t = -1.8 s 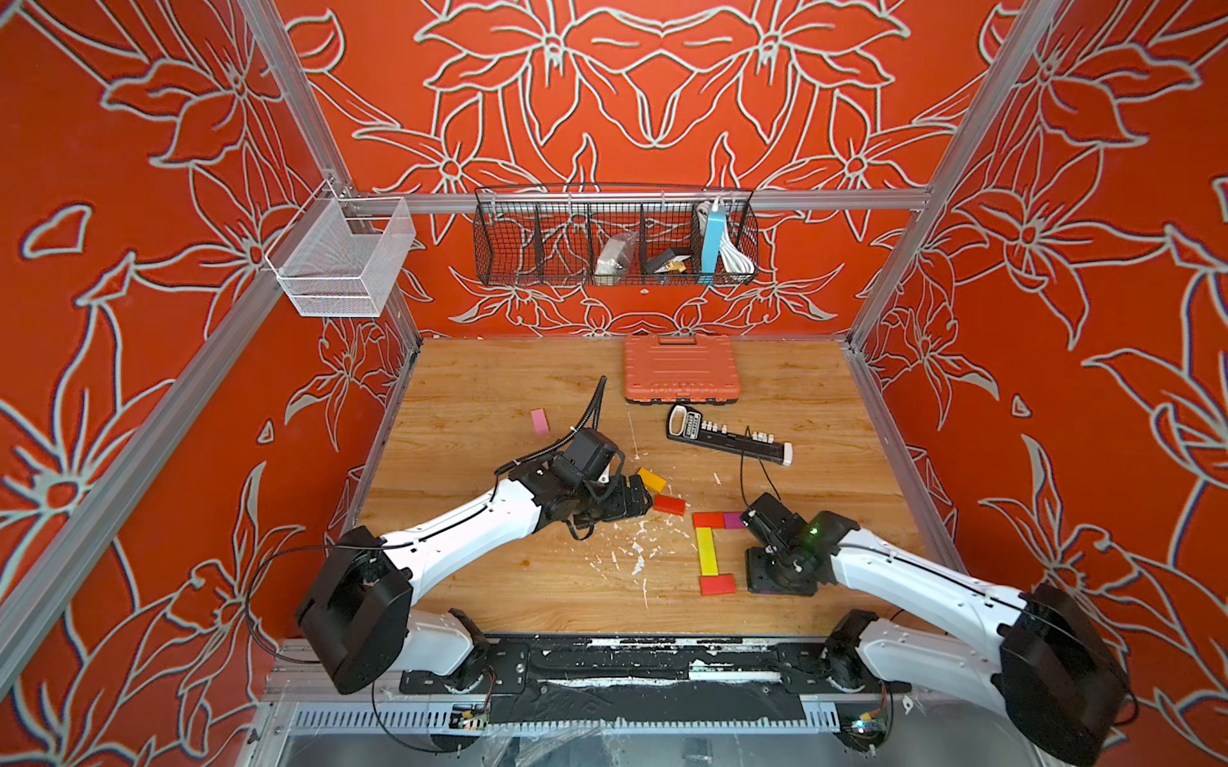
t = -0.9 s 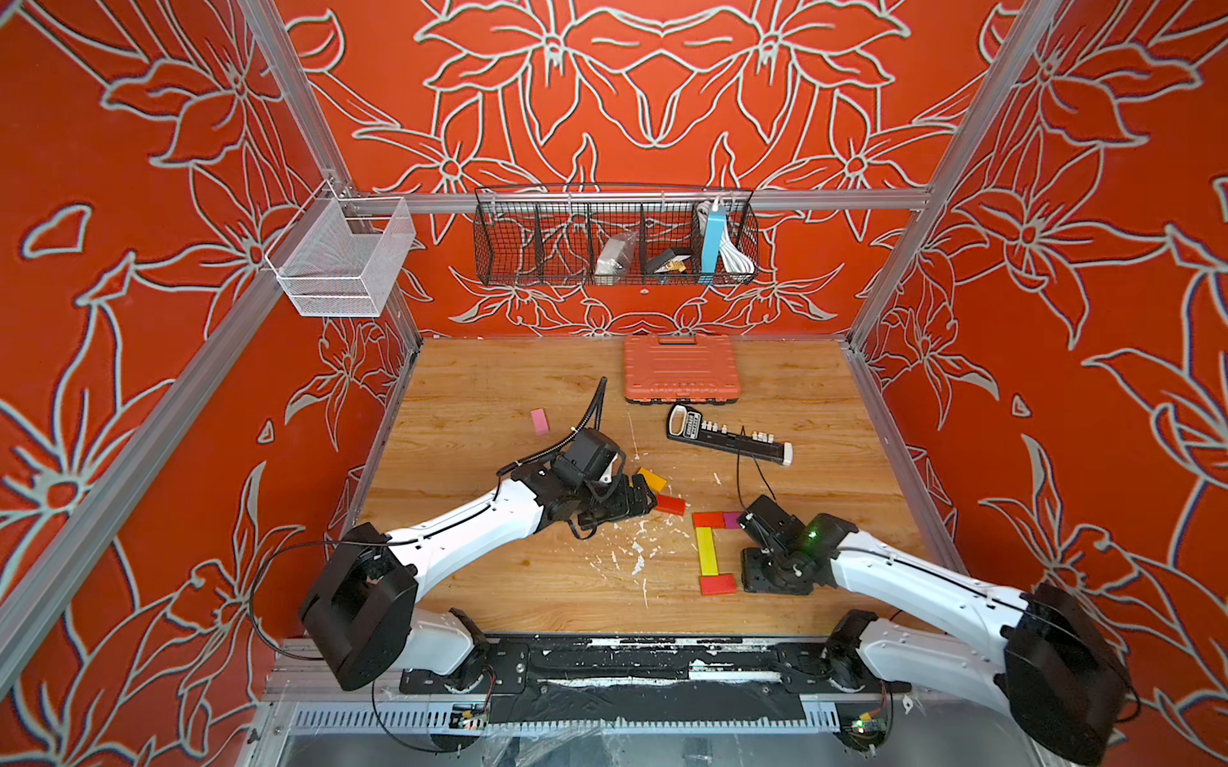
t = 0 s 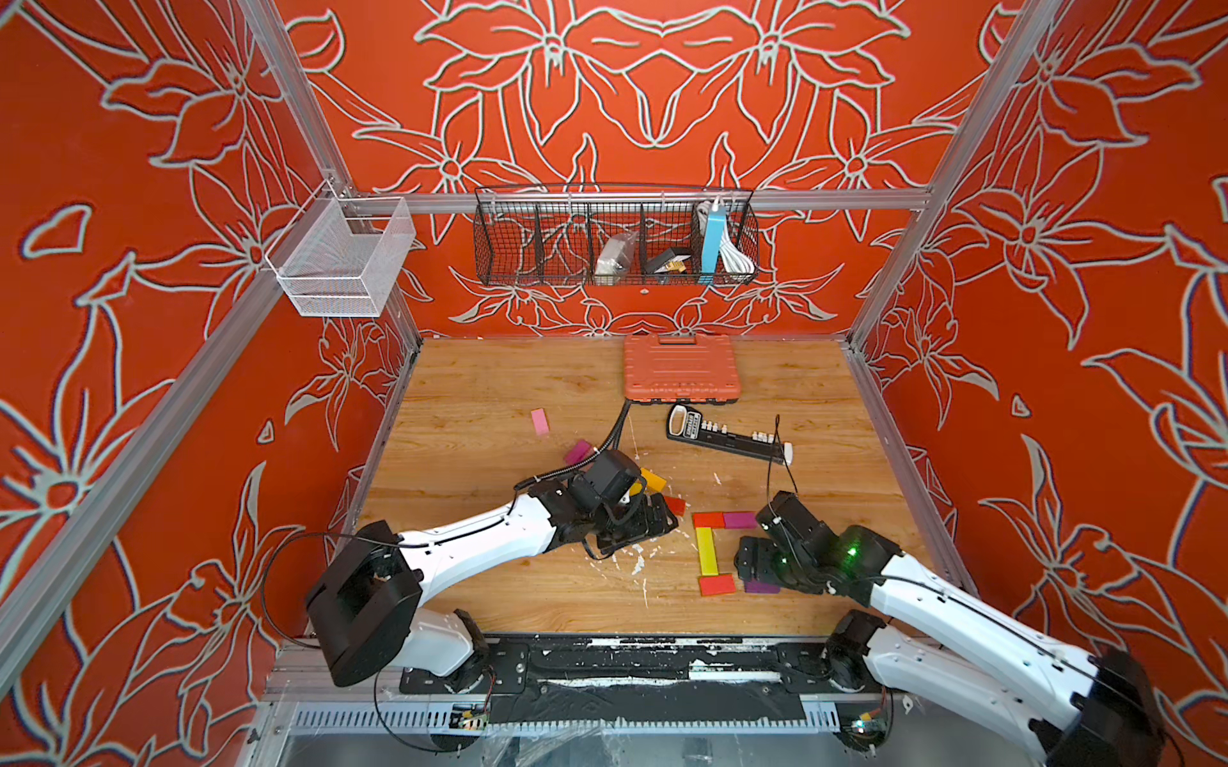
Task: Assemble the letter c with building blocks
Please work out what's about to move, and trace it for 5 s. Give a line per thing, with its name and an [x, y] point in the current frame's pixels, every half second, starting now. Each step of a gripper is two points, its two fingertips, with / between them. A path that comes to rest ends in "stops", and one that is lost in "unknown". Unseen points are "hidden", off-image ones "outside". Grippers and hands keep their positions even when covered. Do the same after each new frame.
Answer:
robot's left gripper: [635, 539]/[677, 524] [661, 565]/[702, 547] [662, 565]/[702, 545] [663, 564]/[702, 544] [666, 569]/[705, 549] [681, 575]/[721, 555] [691, 583]/[731, 564] [697, 588]/[736, 568] [701, 586]/[741, 566] [702, 586]/[742, 566] [683, 552]/[722, 532]

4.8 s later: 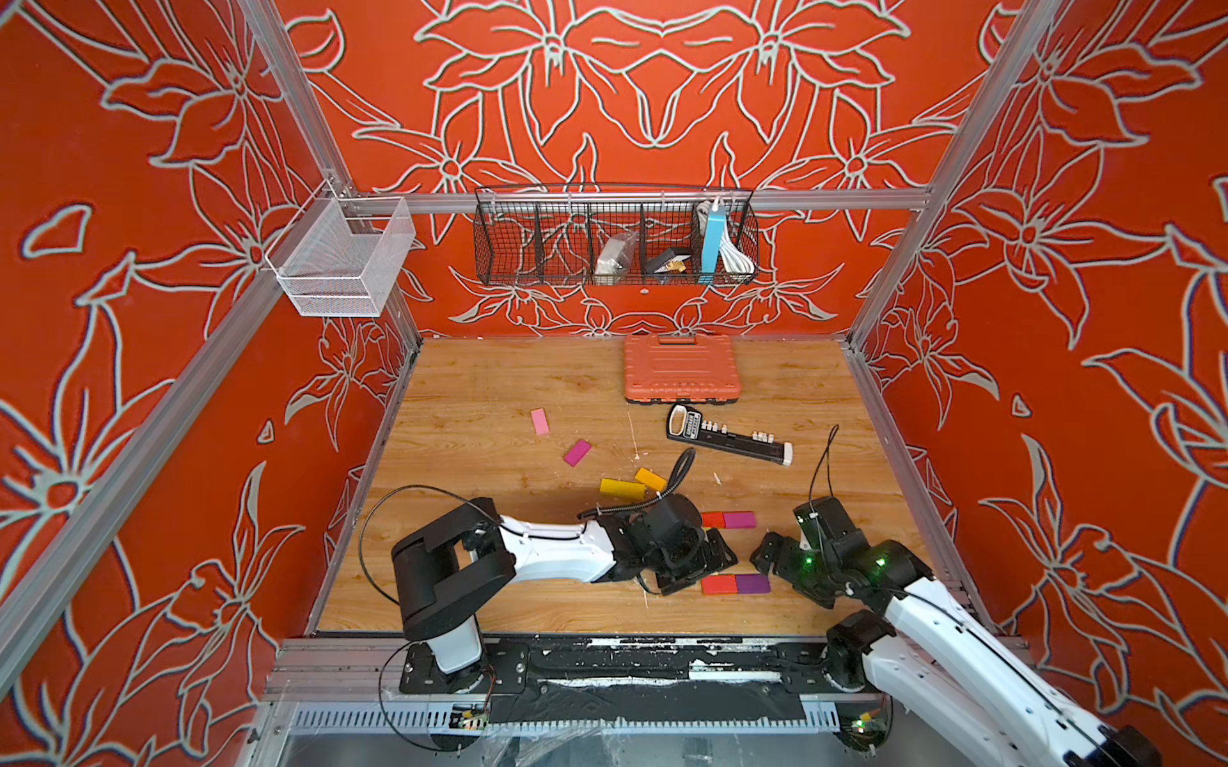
robot's left gripper: [695, 578]/[735, 559] [675, 518]/[713, 499] [679, 521]/[719, 504] [635, 489]/[675, 471] [556, 469]/[591, 442] [529, 476]/[559, 443] stops
robot's right gripper: [752, 559]/[795, 583] [750, 550]/[793, 573] [751, 546]/[793, 569] [742, 513]/[783, 530] [659, 475]/[700, 478] [616, 491]/[655, 490] [608, 491]/[646, 491] [606, 497]/[644, 497] [560, 488]/[597, 486] [584, 491]/[623, 489] [596, 489]/[634, 489]

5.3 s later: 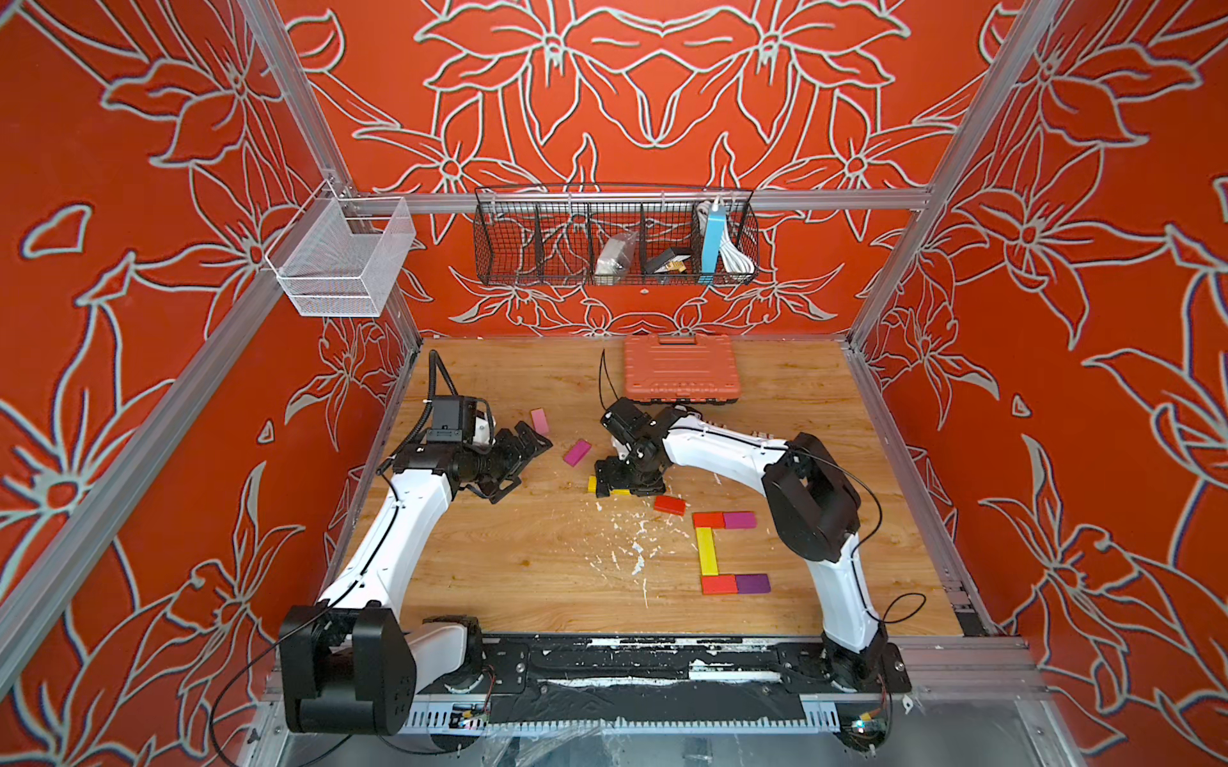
long yellow block: [610, 485] [593, 481] [556, 483] stops
short orange block: hidden [650, 479] [650, 479] [650, 479] [650, 479] [650, 479] hidden hidden hidden [612, 502] [612, 502]
robot's right gripper: [596, 495]/[635, 494] [576, 484]/[614, 485] [553, 496]/[591, 494] [629, 473]/[668, 471] [636, 488]/[667, 473] [638, 490]/[660, 476] [640, 490]/[654, 480] [620, 492]/[630, 483] [607, 512]/[628, 491] [632, 505]/[668, 487] [640, 489]/[682, 490]

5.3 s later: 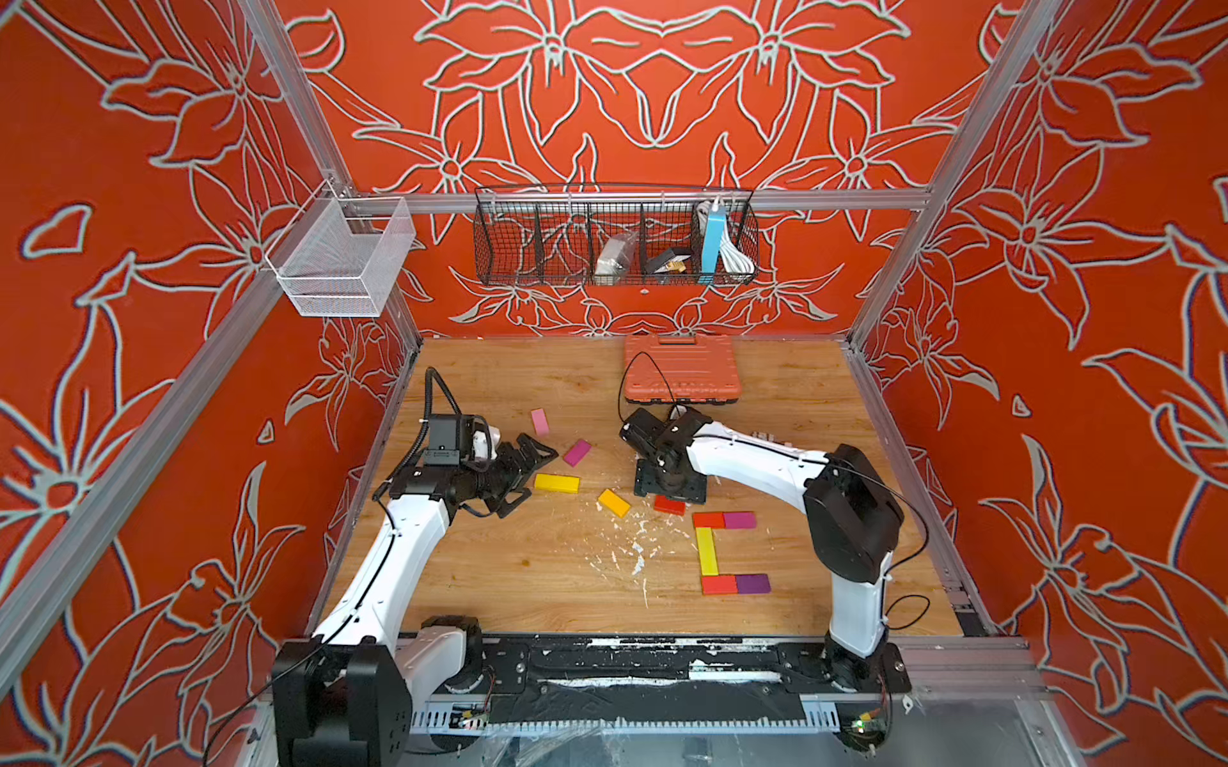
robot's left gripper: [531, 490]/[556, 454] [532, 490]/[557, 454] [532, 490]/[557, 454] [532, 491]/[557, 455] [532, 495]/[557, 458] [532, 498]/[557, 461] [532, 500]/[557, 463] [535, 503]/[565, 470] [554, 497]/[597, 485] [581, 494]/[626, 504] [594, 495]/[634, 511]
robot's right gripper: [647, 490]/[688, 496] [648, 496]/[688, 504] [649, 499]/[687, 508] [651, 501]/[679, 506] [648, 500]/[677, 503] [640, 495]/[668, 498] [635, 495]/[668, 497] [632, 477]/[678, 481] [683, 490]/[731, 496] [695, 493]/[741, 500] [699, 491]/[744, 499]

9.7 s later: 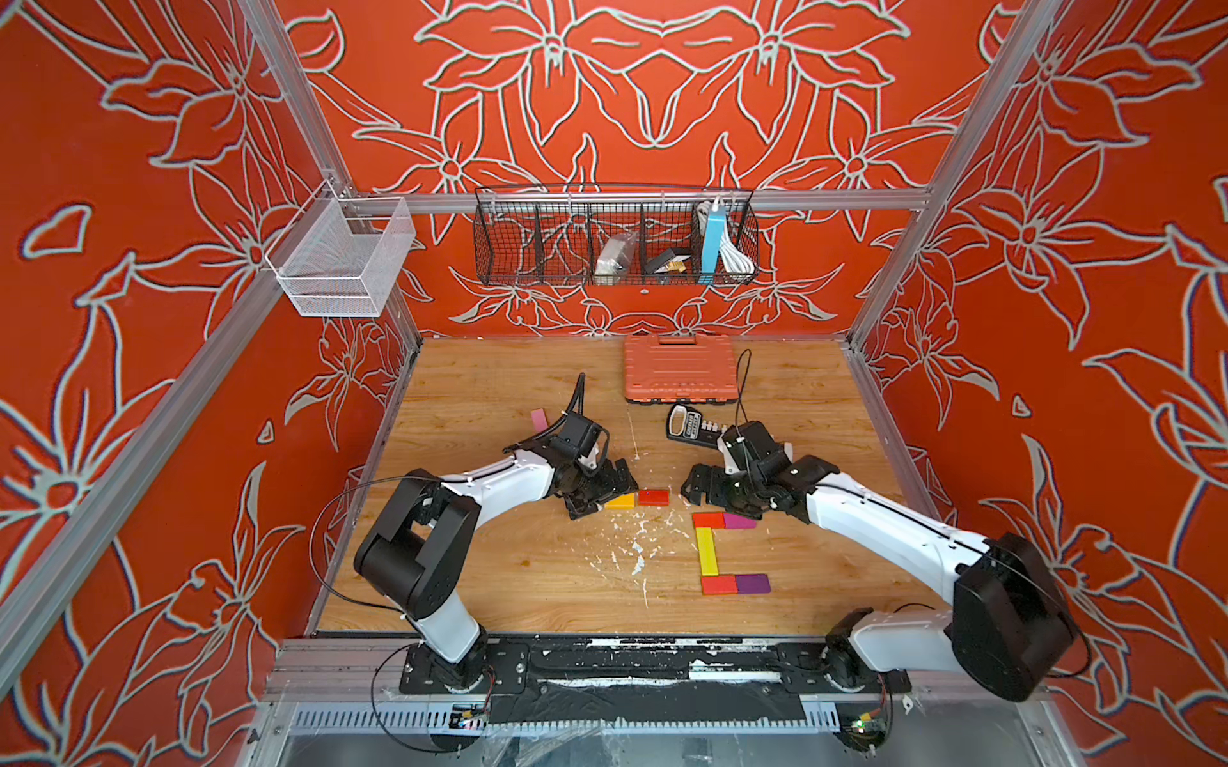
robot's left gripper: [599, 508]/[637, 488] [604, 509]/[642, 489] [608, 508]/[646, 489] [604, 509]/[643, 490] [606, 506]/[645, 487] [609, 505]/[647, 486] [610, 502]/[649, 484] [612, 500]/[651, 483] [613, 499]/[652, 481] [555, 485]/[594, 460] [539, 498]/[563, 456]

